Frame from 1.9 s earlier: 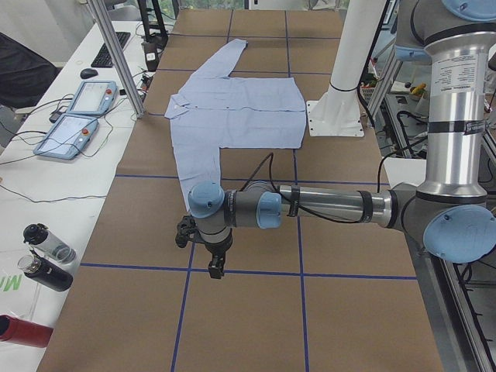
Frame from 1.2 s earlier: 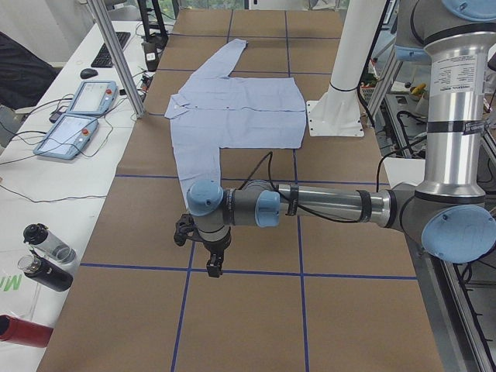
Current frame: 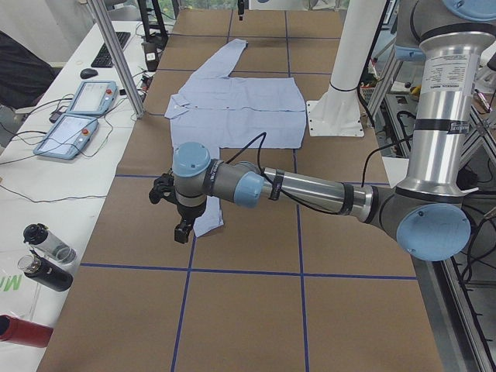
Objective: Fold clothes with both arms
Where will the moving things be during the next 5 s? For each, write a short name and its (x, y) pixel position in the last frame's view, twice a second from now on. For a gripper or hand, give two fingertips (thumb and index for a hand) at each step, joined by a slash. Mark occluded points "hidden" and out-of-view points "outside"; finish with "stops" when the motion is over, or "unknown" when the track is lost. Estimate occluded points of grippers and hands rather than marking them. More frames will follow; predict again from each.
robot's left gripper: (185, 240)/(198, 216) (180, 231)/(192, 207) (184, 232)/(195, 208) (185, 232)/(196, 208) stops
robot's right gripper: (242, 22)/(240, 17) (241, 33)/(240, 28) (242, 40)/(242, 34) (245, 43)/(245, 38) (245, 43)/(245, 39) (246, 45)/(246, 41) (246, 46)/(246, 43) (247, 46)/(246, 44) (247, 44)/(247, 44) (242, 39)/(242, 38) (226, 32)/(226, 32)

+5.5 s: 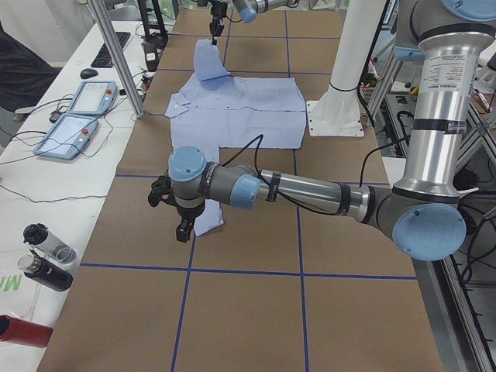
robot's left gripper: (187, 238)/(198, 213) (189, 242)/(199, 217) (189, 242)/(200, 217) (189, 242)/(199, 217) (189, 242)/(199, 217) (187, 242)/(196, 217) (193, 234)/(196, 211) (210, 232)/(207, 212) (218, 235)/(213, 217) (217, 234)/(214, 221) (216, 231)/(214, 223)
robot's right gripper: (214, 47)/(214, 47) (211, 69)/(211, 69) (210, 89)/(209, 88) (211, 106)/(209, 104) (214, 114)/(209, 107) (216, 107)/(210, 97) (222, 75)/(219, 66) (228, 55)/(228, 46) (231, 51)/(230, 42) stops

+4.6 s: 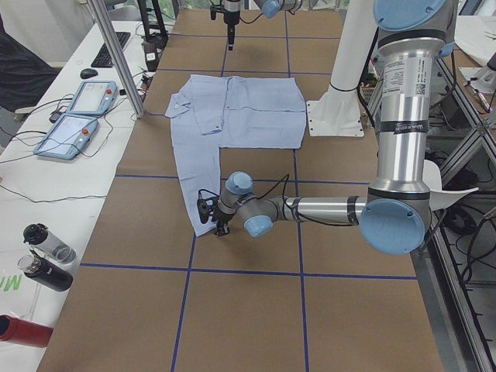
light blue long-sleeved shirt: (226, 126) (226, 126) (227, 124) (228, 123) (230, 119) (232, 115) (233, 114) stops
robot's left gripper: (217, 234)/(214, 222) (216, 230)/(214, 224) (215, 217)/(215, 217) (208, 188)/(208, 188) (195, 141)/(195, 141) (200, 101)/(200, 101) (206, 73)/(206, 73) (210, 67)/(210, 67) (211, 68)/(211, 67) (204, 72)/(204, 72) (210, 67)/(210, 67)
robot's right gripper: (231, 52)/(231, 43) (231, 52)/(231, 43) (232, 51)/(231, 42) (236, 49)/(236, 40) (240, 44)/(239, 34) (242, 36)/(240, 27) stops

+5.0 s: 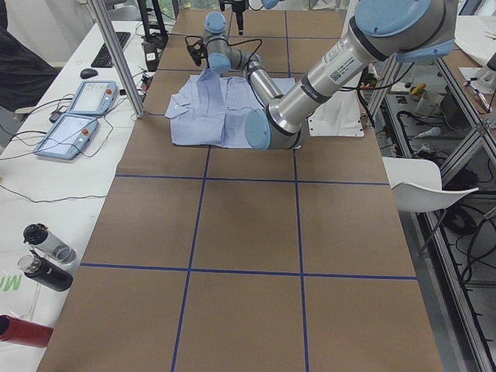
robot's left gripper: (210, 67)/(209, 67) (211, 64)/(211, 64) (214, 66)/(214, 65) (218, 69)/(218, 68) (225, 76)/(225, 76) (236, 76)/(236, 72) (241, 77)/(245, 61) (221, 82)/(224, 66) (184, 102)/(185, 86) (168, 124)/(168, 109) (169, 138)/(170, 124)

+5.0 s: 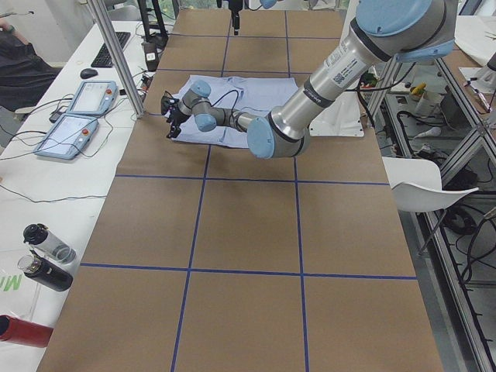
robot's left gripper: (169, 138)/(169, 123) (177, 140)/(178, 127) (174, 141)/(174, 132) (173, 140)/(173, 140) (170, 142)/(170, 142) (168, 145)/(168, 145) (165, 143)/(165, 137) (176, 136)/(177, 121) (197, 123)/(198, 106) (208, 124)/(209, 106) (211, 124)/(212, 106)
robot's right gripper: (237, 37)/(235, 29) (237, 37)/(235, 29) (236, 36)/(235, 29) (236, 36)/(234, 28) (236, 36)/(234, 28) (236, 36)/(234, 28) (237, 36)/(235, 28) (243, 34)/(241, 28) (254, 42)/(253, 37) (268, 61)/(266, 55) (282, 74)/(278, 67)

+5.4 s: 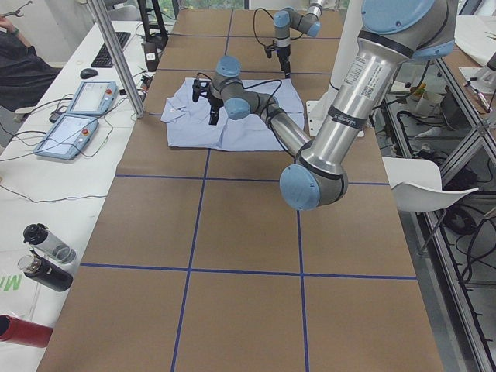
thin black reacher stick: (11, 13) (18, 16) (25, 19) (21, 18) (20, 19) (22, 22) (24, 23) (26, 25) (29, 26) (27, 18) (26, 11)
human hand on the right: (1, 19)/(3, 16) (10, 20)/(13, 16) (18, 21)/(22, 16) (16, 16)/(22, 11) (16, 15)/(22, 9) (17, 16)/(21, 9) (17, 16)/(20, 9) (19, 17)/(21, 9) (21, 18)/(22, 9) (23, 17)/(25, 10) (25, 17)/(28, 10)
robot's left gripper: (211, 124)/(212, 107) (211, 126)/(213, 108) (212, 126)/(213, 109) (211, 127)/(213, 109) (211, 127)/(212, 110) (211, 128)/(212, 111) (215, 135)/(216, 118) (254, 142)/(252, 125) (285, 144)/(280, 129) (295, 150)/(290, 137) (297, 153)/(292, 142)
robot's right gripper: (288, 80)/(284, 73) (293, 84)/(289, 78) (292, 84)/(290, 79) (292, 84)/(290, 80) (292, 84)/(291, 81) (291, 82)/(291, 82) (291, 81)/(291, 81) (289, 80)/(289, 80) (286, 79)/(286, 79) stops

